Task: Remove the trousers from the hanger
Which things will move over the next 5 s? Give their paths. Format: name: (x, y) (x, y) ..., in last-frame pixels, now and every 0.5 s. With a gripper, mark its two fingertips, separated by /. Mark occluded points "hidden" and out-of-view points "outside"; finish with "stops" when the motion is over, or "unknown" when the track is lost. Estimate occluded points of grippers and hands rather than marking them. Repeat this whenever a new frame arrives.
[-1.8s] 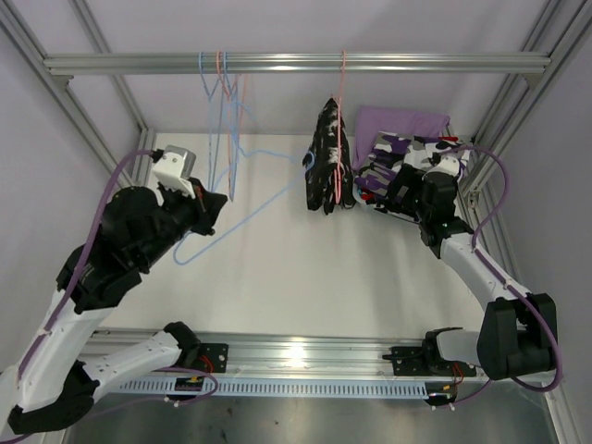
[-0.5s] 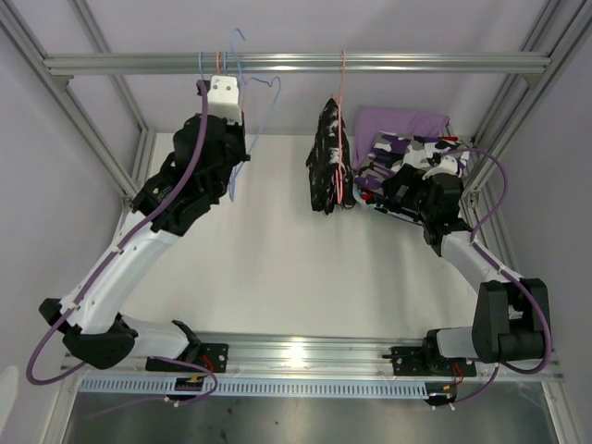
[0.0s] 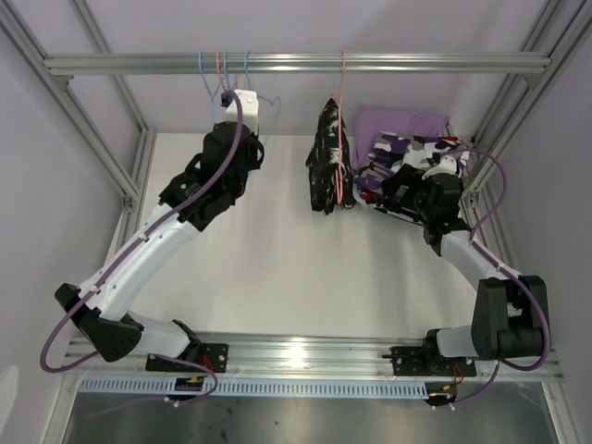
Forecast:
pink wire hanger: (339, 130) (339, 130) (339, 130) (339, 130) (339, 130) (339, 130) (342, 130) (345, 130) (345, 128) (340, 121) (323, 114)
left gripper: (259, 141)/(255, 142) (255, 148)/(248, 150) (272, 148)/(254, 135) (334, 148)/(305, 119) (355, 153)/(325, 120) (366, 158)/(337, 123) (366, 157)/(344, 132) (364, 155)/(350, 142) (360, 151)/(353, 146) (350, 144)/(346, 140) (330, 136)/(327, 133)

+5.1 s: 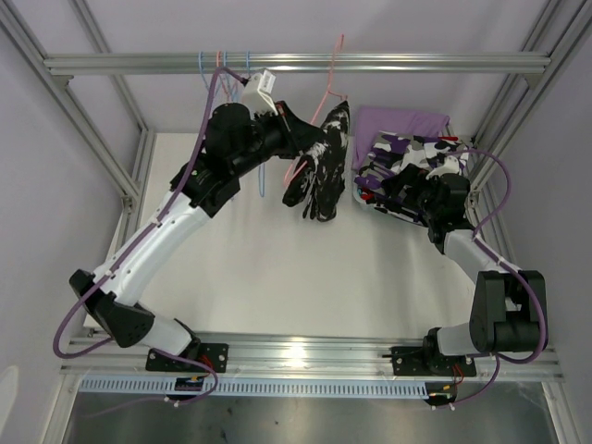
pink wire hanger: (318, 114) (296, 152) (287, 187) (284, 192) (281, 192) (278, 190) (277, 188) (280, 183) (281, 186) (281, 192) (280, 196)
black and white patterned trousers: (321, 166) (301, 196) (296, 213) (290, 217) (286, 217) (288, 211) (292, 208) (304, 201) (305, 203) (302, 209) (300, 213)
left gripper: (326, 135)/(323, 132) (293, 157)/(290, 160) (277, 189)/(274, 193) (272, 195)/(269, 199) (269, 195)/(266, 199) (271, 196)/(268, 200) (271, 196)/(268, 200) (270, 195)/(267, 198) (272, 197)/(269, 201) (275, 200)/(272, 204) (278, 203)/(275, 206)
right gripper: (383, 183)/(411, 165) (365, 207)/(369, 185) (340, 235)/(337, 212) (300, 270)/(291, 244) (279, 267)/(267, 241) (278, 259)/(272, 234) (288, 242)/(285, 233) (309, 228)/(307, 221) (309, 235)/(307, 222) (302, 249)/(300, 227) (292, 259)/(290, 231)

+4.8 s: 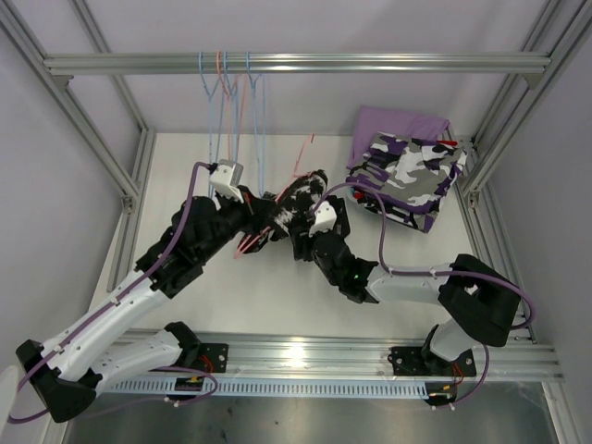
pink wire hanger: (280, 195) (280, 197) (281, 195) (282, 193) (287, 191) (293, 189) (297, 188) (300, 192) (303, 226) (305, 274) (310, 281)
black and white patterned trousers: (300, 213) (300, 213) (300, 212) (303, 211) (310, 211) (321, 209) (345, 197) (382, 187) (405, 179) (410, 172) (398, 163)
right gripper: (298, 258)/(295, 230) (281, 260)/(281, 233) (285, 253)/(285, 233) (296, 242)/(297, 232) (312, 232)/(313, 225) (333, 217)/(335, 211) (361, 198)/(364, 192) (393, 184)/(396, 178) (408, 167)/(412, 162) (403, 146)/(407, 142) (379, 126)/(386, 124)

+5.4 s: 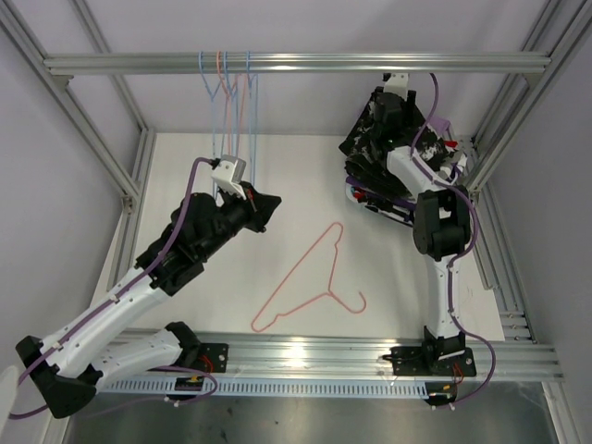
left gripper: (282, 198)/(279, 202) (283, 198)/(281, 202) (284, 199)/(282, 203) (285, 212)/(283, 215) (287, 229)/(285, 231) (289, 246)/(286, 246) (291, 263)/(287, 261) (293, 280)/(289, 276) (295, 297)/(290, 291) (296, 314)/(291, 306) (298, 327)/(292, 317)
right gripper: (380, 104)/(393, 102) (386, 132)/(398, 123) (391, 160)/(402, 145) (388, 180)/(400, 162) (384, 197)/(395, 178) (379, 215)/(390, 193) (374, 232)/(386, 209) (369, 250)/(381, 224) (364, 267)/(376, 240) (360, 284)/(372, 255) (356, 297)/(368, 267)

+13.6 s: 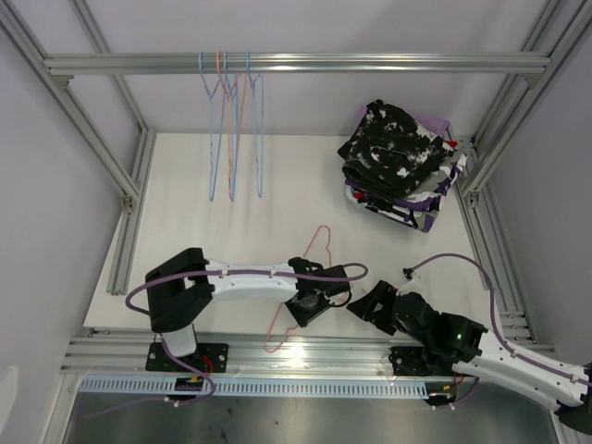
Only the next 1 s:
left gripper: (303, 327)/(292, 311) (313, 323)/(302, 310) (315, 324)/(306, 318)

